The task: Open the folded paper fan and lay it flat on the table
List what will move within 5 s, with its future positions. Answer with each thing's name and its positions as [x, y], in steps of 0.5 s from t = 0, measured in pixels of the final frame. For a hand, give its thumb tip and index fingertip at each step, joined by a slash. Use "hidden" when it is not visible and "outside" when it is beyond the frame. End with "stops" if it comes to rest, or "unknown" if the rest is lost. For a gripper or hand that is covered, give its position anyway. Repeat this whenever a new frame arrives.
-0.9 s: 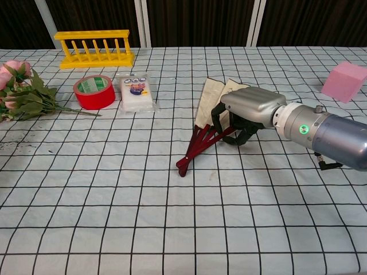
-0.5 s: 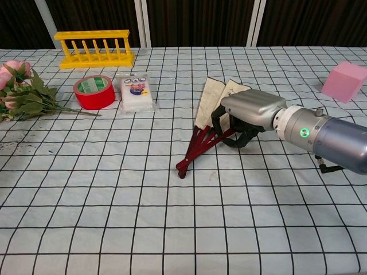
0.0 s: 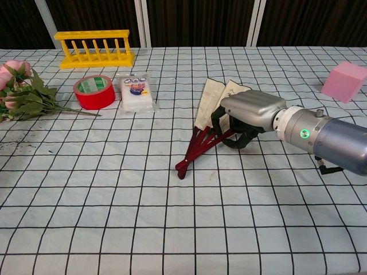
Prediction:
paper folding fan: [217, 119] [216, 120] [210, 116] [197, 99] [186, 73] [185, 51] [178, 35] [171, 26] [167, 23] [173, 24] [165, 24]
left robot hand: outside outside outside outside outside outside [57, 59]/[50, 13] [85, 64]/[87, 30] [127, 77]/[132, 49] [154, 84]/[153, 64] [152, 73]/[147, 62]
right robot hand: [224, 141]/[220, 135] [223, 139]/[219, 134] [213, 131]/[209, 125] [193, 104]/[190, 100] [181, 62]/[179, 56] [175, 24]/[178, 14] outside outside outside outside outside

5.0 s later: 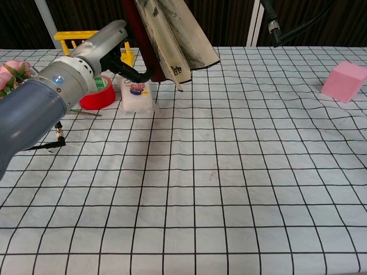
paper folding fan: [165, 24] [158, 22] [162, 20] [181, 21] [195, 20] [216, 31] [237, 40] [245, 49] [223, 83] [208, 112] [205, 117]
left robot hand: [152, 73]/[147, 62] [135, 72]/[135, 56] [106, 62]/[103, 50] [95, 56]/[94, 46] [95, 50]/[94, 40] [106, 49]/[106, 39] [115, 53]/[115, 44] [121, 55]/[121, 47] [114, 67]/[113, 59] [92, 115]/[97, 89] [36, 131]/[57, 76]
right robot hand: outside outside outside outside outside [281, 2]/[284, 0] [296, 10]/[298, 4] [308, 28]/[307, 18] [321, 74]/[331, 61] [339, 89]/[354, 76] [355, 99]/[357, 78]

